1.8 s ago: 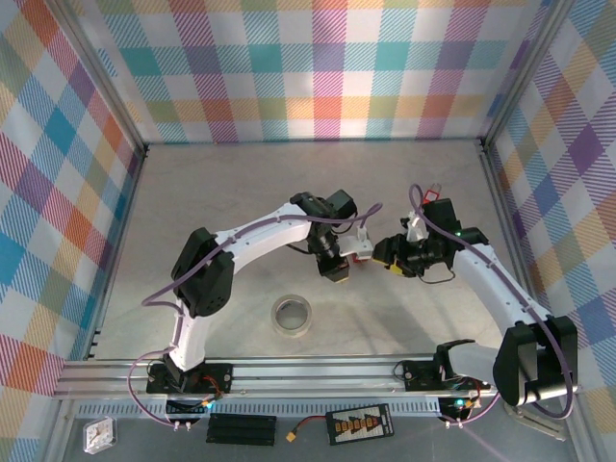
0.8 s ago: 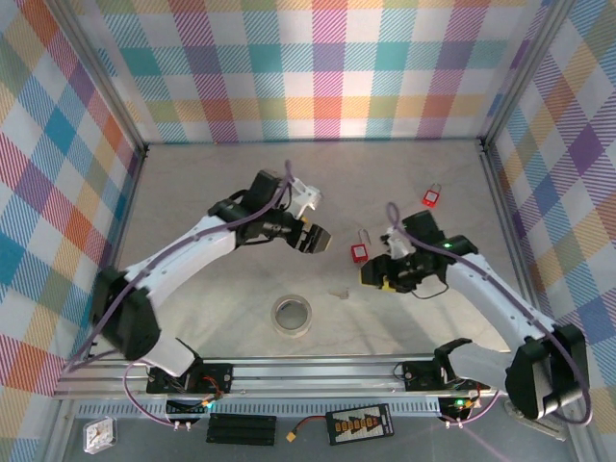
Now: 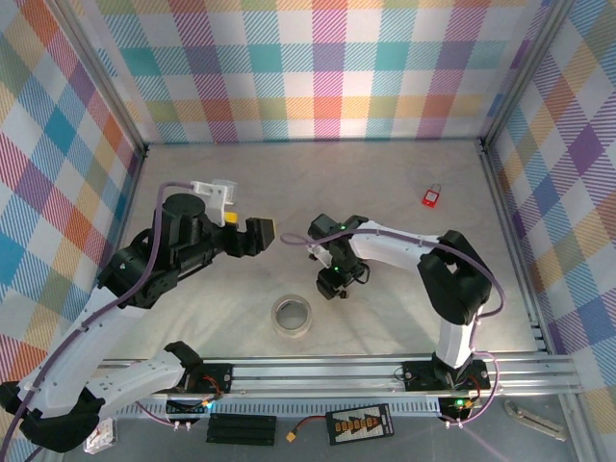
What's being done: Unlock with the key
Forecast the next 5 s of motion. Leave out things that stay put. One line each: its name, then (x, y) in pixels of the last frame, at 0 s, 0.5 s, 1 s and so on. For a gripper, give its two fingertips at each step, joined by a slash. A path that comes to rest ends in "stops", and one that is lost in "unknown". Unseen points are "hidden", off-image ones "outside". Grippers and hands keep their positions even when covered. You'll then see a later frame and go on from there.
small metal key: (340, 295) (340, 295) (344, 292) (360, 286) (360, 286) (360, 286) (360, 286) hidden hidden hidden (352, 245)
robot's left gripper: (238, 217)/(271, 223) (231, 220)/(266, 226) (232, 222)/(267, 227) (244, 229)/(277, 234) (263, 239)/(293, 243) (275, 240)/(303, 246) (272, 240)/(301, 246) (272, 239)/(300, 246) (270, 241)/(299, 248) (268, 240)/(297, 244) (313, 250)/(331, 236)
robot's right gripper: (330, 295)/(344, 282) (331, 298)/(343, 287) (342, 287)/(348, 284) (360, 280)/(361, 280) (361, 255)/(367, 256) (353, 282)/(367, 281) (350, 287)/(363, 284) (352, 290)/(363, 288) (356, 294)/(364, 292) (361, 292)/(362, 292) (355, 240)/(355, 240)

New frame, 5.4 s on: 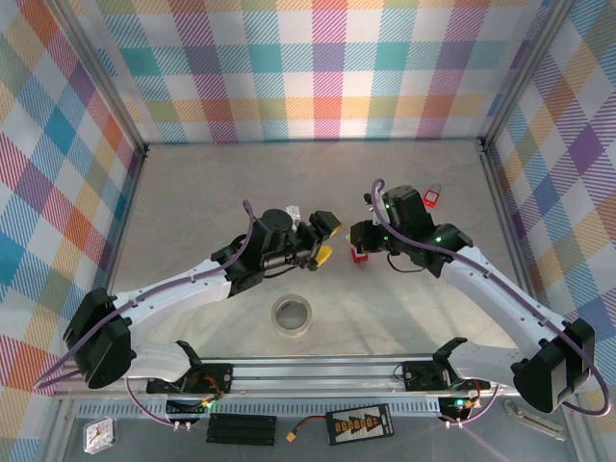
small metal key: (349, 238) (349, 242) (348, 244) (347, 247) (345, 247) hidden (349, 261) (350, 265) (358, 259) (363, 253) (365, 249)
robot's left gripper: (332, 248)/(342, 226) (354, 251)/(358, 224) (358, 245)/(360, 226) (347, 242)/(350, 229) (345, 238)/(345, 238) (349, 230)/(349, 230) (358, 251)/(358, 251) (364, 253)/(364, 253) (372, 250)/(372, 250) (377, 246)/(377, 246) (379, 242)/(382, 242)
robot's right gripper: (350, 234)/(351, 234) (350, 237)/(351, 237) (350, 242)/(350, 242) (348, 246)/(348, 246) (346, 249)/(346, 249) (345, 232)/(362, 235) (353, 220)/(363, 225) (361, 240)/(368, 243) (362, 261)/(364, 263) (362, 258)/(363, 259) (364, 255)/(364, 255)

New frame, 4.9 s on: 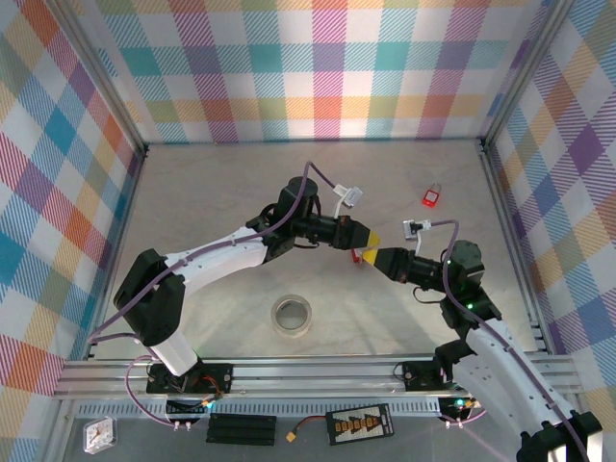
robot's left gripper: (379, 243)/(379, 243) (371, 235)/(379, 230) (357, 239)/(363, 236) (359, 245)/(365, 243) (358, 248)/(364, 247) (361, 248)/(365, 247) (365, 243)/(366, 243) (366, 244)/(366, 244) (364, 253)/(364, 253) stops
robot's right gripper: (364, 255)/(364, 255) (366, 253)/(366, 253) (366, 248)/(366, 248) (366, 247)/(366, 247) (366, 247)/(366, 248) (366, 247)/(366, 247) (365, 247)/(366, 248) (365, 248)/(367, 250) (367, 243)/(370, 246) (369, 242)/(369, 242) (368, 241)/(368, 242)

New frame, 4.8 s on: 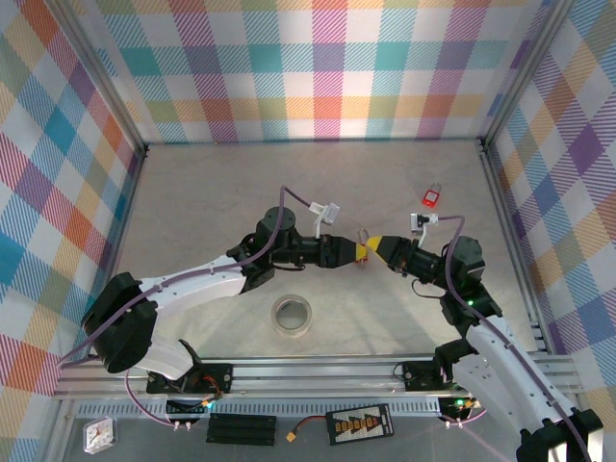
small metal key: (368, 251) (368, 251) (369, 252) (369, 251) (360, 254) (353, 253) (350, 250) (348, 248) (349, 242) (360, 225) (372, 211)
red padlock: (432, 195) (432, 195) (432, 195) (432, 195) (432, 195) (432, 195) (432, 196) (431, 197) (427, 197) (417, 185) (406, 170)
robot's left gripper: (361, 253)/(366, 253) (363, 253)/(367, 253) (367, 258)/(369, 258) (367, 258)/(368, 258) (354, 260)/(354, 261) (347, 257)/(348, 258) (344, 256)/(344, 257) (342, 256)/(343, 256) (340, 254)/(341, 255) (360, 231)/(360, 231) (377, 219)/(377, 219)
robot's right gripper: (369, 241)/(369, 241) (368, 241)/(368, 241) (368, 241)/(368, 241) (369, 241)/(369, 242) (400, 195)/(416, 208) (423, 199)/(442, 210) (423, 191)/(441, 198) (423, 199)/(438, 204) (424, 199)/(434, 203) (412, 161)/(419, 168) (392, 172)/(397, 181)

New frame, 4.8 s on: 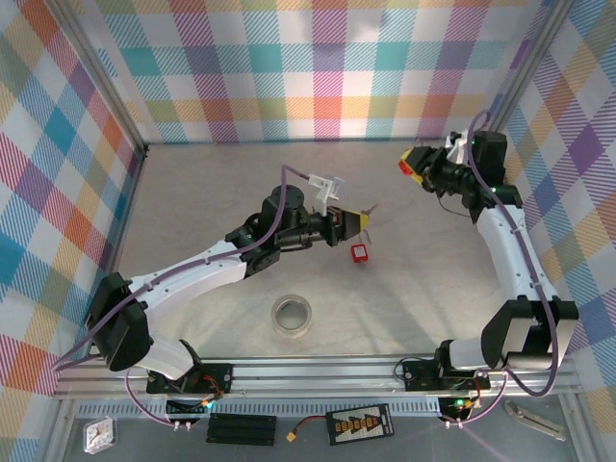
small metal key: (371, 210) (375, 214) (379, 214) (379, 206) (379, 207) (379, 207) (379, 205) (380, 201) (379, 203) (377, 204) (374, 204)
red padlock: (409, 166) (402, 177) (395, 188) (392, 193) (390, 195) (388, 196) (389, 195) (390, 191) (390, 194) (386, 195) (383, 196)
robot's left gripper: (367, 220)/(367, 220) (379, 225)/(379, 225) (375, 223)/(376, 223) (376, 216)/(376, 216) (376, 216)/(377, 216) (374, 214)/(375, 214) (373, 211)/(374, 211) (377, 207)/(378, 207) (376, 209)/(376, 209) (374, 212)/(374, 212) (370, 211)/(370, 211)
robot's right gripper: (403, 159)/(408, 167) (389, 177)/(393, 187) (391, 180)/(396, 191) (387, 186)/(392, 196) (384, 188)/(389, 198) (382, 190)/(387, 200) (381, 189)/(386, 199) (383, 185)/(388, 195) (383, 188)/(388, 198) (381, 191)/(385, 201) (376, 191)/(380, 201)

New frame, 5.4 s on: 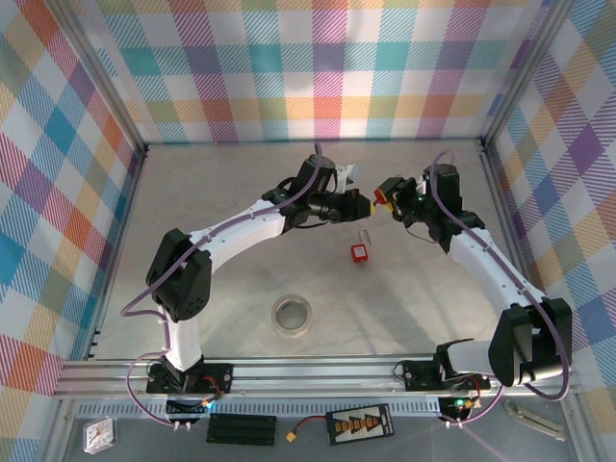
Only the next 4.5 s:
small metal key: (374, 202) (372, 204) (371, 204) (371, 213) (371, 214) (380, 212) (375, 217) (379, 214) (382, 211) (330, 255)
red padlock: (384, 195) (382, 197) (381, 198) (381, 207) (380, 207) (390, 206) (384, 210) (387, 208) (390, 206) (381, 215)
robot's left gripper: (372, 209)/(372, 208) (367, 208)/(368, 208) (365, 204)/(366, 204) (368, 214)/(368, 214) (367, 215)/(367, 215) (376, 213)/(376, 213) (374, 221)/(375, 221) (377, 214)/(377, 214) (383, 216)/(384, 216) (373, 220)/(381, 220)
robot's right gripper: (377, 190)/(381, 200) (375, 192)/(380, 202) (374, 193)/(378, 203) (374, 202)/(377, 213) (373, 202)/(376, 213) (382, 201)/(387, 212) (377, 205)/(380, 216) (379, 201)/(382, 211) (382, 202)/(386, 212) (374, 209)/(378, 219)

